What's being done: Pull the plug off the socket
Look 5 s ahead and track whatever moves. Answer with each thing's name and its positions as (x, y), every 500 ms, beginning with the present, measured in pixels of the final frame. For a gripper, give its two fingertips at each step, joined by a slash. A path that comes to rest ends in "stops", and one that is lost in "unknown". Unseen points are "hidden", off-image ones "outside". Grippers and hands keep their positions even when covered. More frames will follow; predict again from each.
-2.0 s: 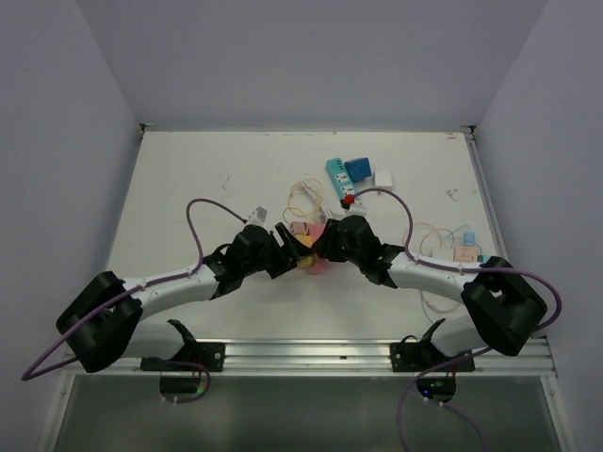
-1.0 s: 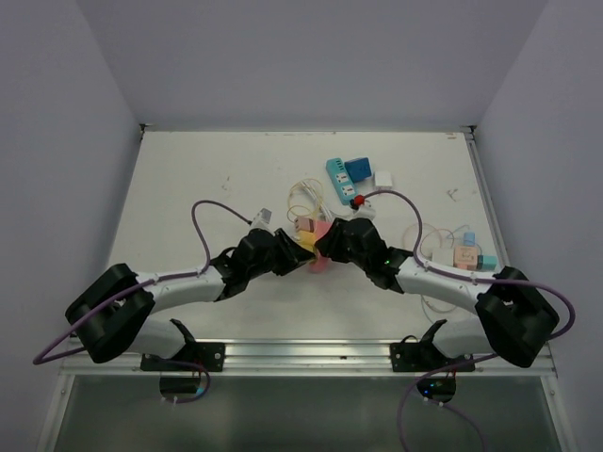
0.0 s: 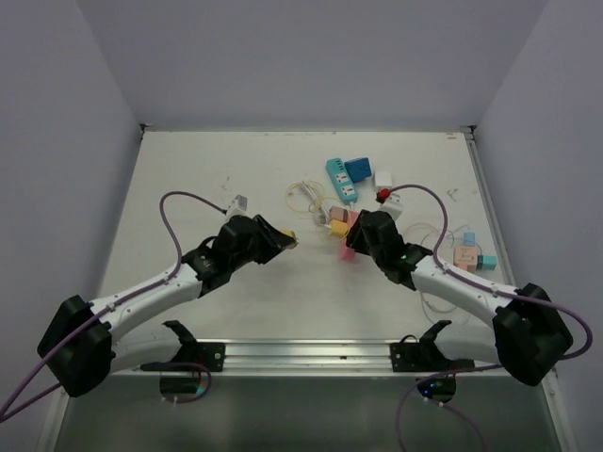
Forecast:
pink triangular socket: (351, 235) (359, 235) (358, 246) (354, 248) (347, 247) (344, 247) (341, 246) (341, 246) (352, 247) (365, 251) (358, 246)
yellow plug: (289, 239) (273, 218) (276, 223) (273, 224) (273, 224) hidden hidden hidden hidden (273, 224) (273, 224)
orange-yellow charger with cable: (338, 229) (343, 233) (341, 245) (336, 248) (330, 247) (326, 246) (323, 245) (321, 245) (316, 248) (301, 241) (272, 207)
dusty pink plug: (338, 215) (339, 218) (336, 230) (329, 235) (323, 233) (320, 232) (317, 231) (318, 231) (334, 230) (347, 234) (338, 232)
robot's left gripper: (286, 244)/(292, 239) (270, 222)/(277, 218) (269, 227)/(284, 217) (260, 229)/(282, 216) (293, 247)/(314, 236) (316, 257)/(335, 246) (322, 248)/(329, 244) (318, 249)/(325, 245) (313, 251)/(319, 247) (291, 241)/(297, 236) (269, 206)/(276, 202)
robot's right gripper: (348, 232)/(358, 235) (354, 235)/(364, 235) (353, 246)/(362, 245) (347, 250)/(357, 248) (341, 248)/(350, 246) (336, 247)/(345, 245) (335, 246)/(344, 245) (335, 247)/(343, 246) (354, 248)/(364, 249) (361, 249)/(371, 249) (355, 246)/(364, 245)

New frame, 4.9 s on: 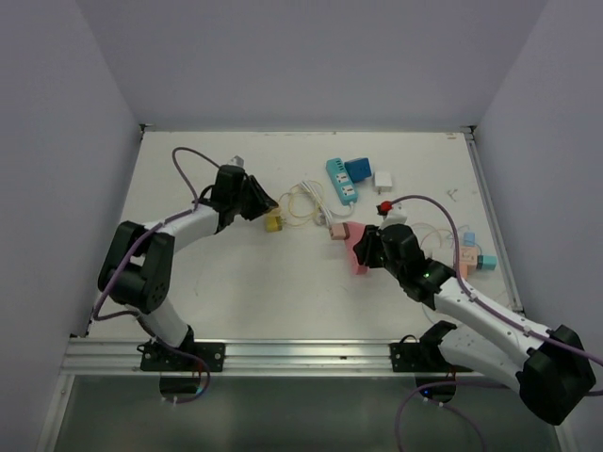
pink triangular socket: (359, 246) (354, 245) (349, 246) (342, 245) (332, 246) (327, 245) (324, 245) (331, 246) (344, 246) (353, 245) (363, 241)
orange-yellow charger with cable: (271, 210) (274, 196) (270, 199) (270, 199) (270, 199) (270, 199) (270, 199) (270, 199) (270, 199) (269, 199) hidden
dusty pink plug: (339, 232) (331, 232) (325, 234) (316, 235) (306, 236) (302, 235) (301, 233) (292, 228) (277, 216) (278, 200) (287, 200)
robot's left gripper: (269, 208)/(276, 204) (273, 196)/(283, 191) (254, 200)/(277, 189) (246, 201)/(271, 189) (272, 230)/(296, 217) (292, 236)/(309, 226) (298, 232)/(304, 228) (289, 236)/(294, 232) (265, 221)/(270, 216) (277, 194)/(283, 190) (277, 202)/(294, 192)
robot's right gripper: (355, 246)/(365, 246) (349, 247)/(359, 245) (346, 248)/(355, 245) (338, 248)/(347, 246) (328, 248)/(337, 245) (324, 247)/(332, 244) (323, 246)/(331, 244) (332, 247)/(341, 247) (350, 251)/(360, 251) (351, 246)/(360, 246) (358, 249)/(367, 249)

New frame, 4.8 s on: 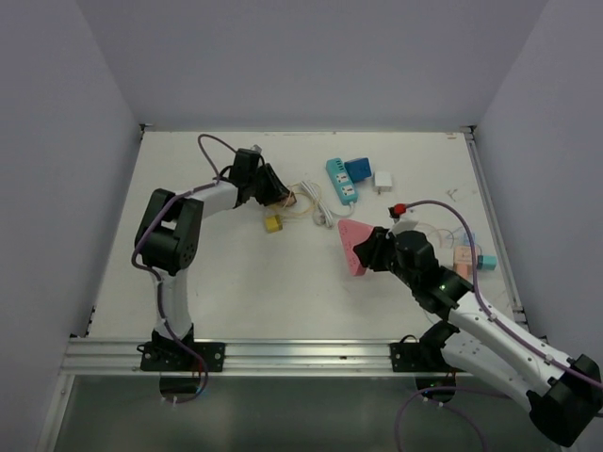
pink triangular socket: (357, 244) (371, 237) (389, 226) (404, 203) (405, 185) (409, 184) stops
robot's left gripper: (284, 197)/(290, 194) (267, 198)/(290, 185) (223, 182)/(254, 176) (197, 211)/(230, 207) stops
robot's right gripper: (355, 247)/(365, 247) (362, 249)/(371, 249) (385, 227)/(395, 229) (410, 199)/(417, 205) (405, 183)/(411, 189) (407, 175)/(423, 192) (431, 169)/(455, 188) (455, 214)/(482, 235) (456, 238)/(482, 262) (457, 240)/(480, 263) (459, 247)/(477, 267)

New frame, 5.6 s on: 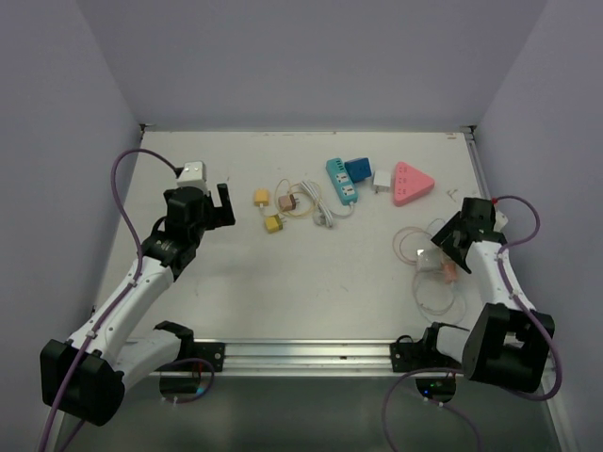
peach cube socket: (451, 254) (394, 260) (349, 258) (340, 254) (342, 247) (344, 245) (343, 247) (342, 253) (351, 253) (361, 251) (362, 250)
white charger: (429, 260) (380, 274) (340, 279) (329, 272) (329, 262) (331, 257) (328, 258) (326, 263) (319, 266) (307, 250) (293, 223)
light blue charger with cable: hidden (383, 243) (332, 248) (323, 241) (328, 230) (332, 226) (332, 227) (332, 234) (346, 233) (361, 229) (357, 229)
salmon charger with cable: (449, 271) (403, 276) (362, 273) (352, 269) (351, 264) (351, 263) (349, 265) (346, 273) (356, 271) (371, 267) (375, 265)
robot's left gripper: (195, 208)/(229, 205) (206, 209)/(238, 207) (221, 214)/(252, 215) (261, 240)/(286, 238) (298, 259)/(318, 257) (306, 261)/(326, 259) (315, 261)/(329, 258) (322, 263)/(329, 261) (319, 265)/(325, 262) (308, 263)/(314, 261) (276, 216)/(282, 212)
robot's right gripper: (440, 245)/(461, 262) (378, 256)/(402, 263) (329, 262)/(353, 258) (327, 254)/(352, 255) (325, 243)/(349, 248) (330, 239)/(353, 249) (329, 240)/(351, 250) (333, 243)/(353, 256) (332, 246)/(351, 260) (361, 240)/(380, 256) (360, 238)/(383, 248)

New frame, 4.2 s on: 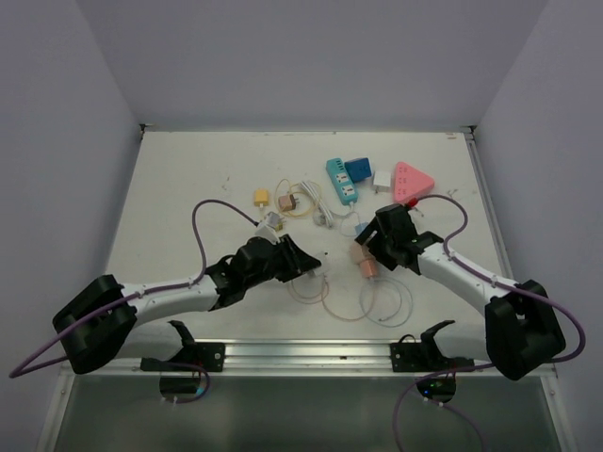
peach cube socket: (361, 251) (362, 250) (362, 249) (358, 248) (344, 252) (332, 253) (328, 253) (329, 255) (330, 255) (323, 255) (336, 264)
white charger: (314, 265) (300, 238) (287, 211) (282, 199) (286, 214) (287, 225) (287, 225) (287, 225) hidden hidden (287, 225)
light blue charger with cable: (363, 230) (359, 229) (356, 228) (347, 229) (328, 238) (310, 247) (305, 251) (307, 254) (309, 254) (301, 254) (289, 244)
salmon charger with cable: (368, 268) (373, 266) (377, 265) (375, 262) (362, 262) (350, 259) (346, 256) (347, 258) (348, 259) (340, 259) (355, 265)
robot's left gripper: (313, 264)/(319, 262) (286, 246)/(292, 243) (276, 198)/(283, 195) (277, 196)/(288, 191) (260, 196)/(284, 188) (267, 223)/(290, 229) (285, 235)/(297, 251) (298, 248)/(306, 262) (308, 253)/(313, 261) (301, 252)/(306, 261) (285, 239)/(290, 247)
robot's right gripper: (357, 240)/(376, 256) (362, 240)/(383, 253) (358, 238)/(382, 245) (349, 241)/(372, 243) (333, 249)/(355, 245) (316, 256)/(333, 244) (317, 262)/(330, 247) (316, 261)/(329, 246) (318, 263)/(331, 247) (314, 265)/(328, 249) (328, 265)/(346, 252)

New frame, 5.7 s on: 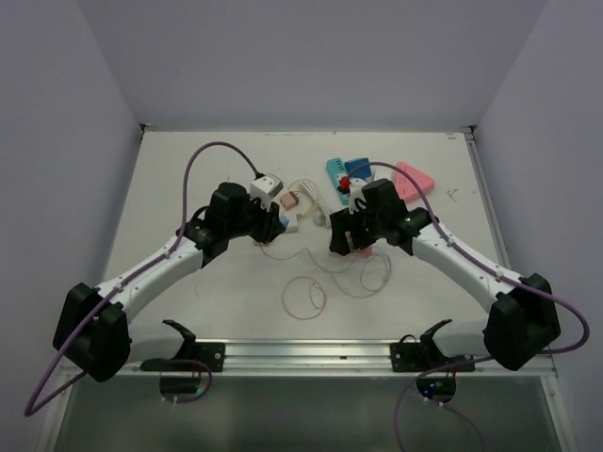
peach cube socket: (346, 243) (344, 233) (341, 230) (327, 242) (303, 258) (289, 263) (287, 263) stops
light blue charger with cable: (281, 223) hidden (300, 205) (300, 205) (300, 205) hidden hidden (300, 205) stops
salmon charger with cable: (364, 250) (363, 244) (361, 242) (346, 251) (323, 263) (309, 265) (306, 263) stops
robot's left gripper: (277, 222)/(284, 227) (282, 195)/(290, 197) (280, 188)/(300, 193) (256, 193)/(287, 194) (216, 236)/(248, 229) (220, 249)/(250, 242) (224, 250)/(253, 243) (250, 262)/(280, 257) (271, 251)/(301, 245) (274, 254)/(300, 250) (274, 254)/(294, 252)
robot's right gripper: (332, 247)/(353, 237) (335, 230)/(357, 221) (333, 231)/(355, 224) (319, 243)/(340, 236) (288, 264)/(309, 252) (276, 261)/(298, 248) (270, 251)/(297, 236) (319, 235)/(349, 226) (336, 254)/(366, 246) (336, 260)/(365, 253) (327, 265)/(351, 253)

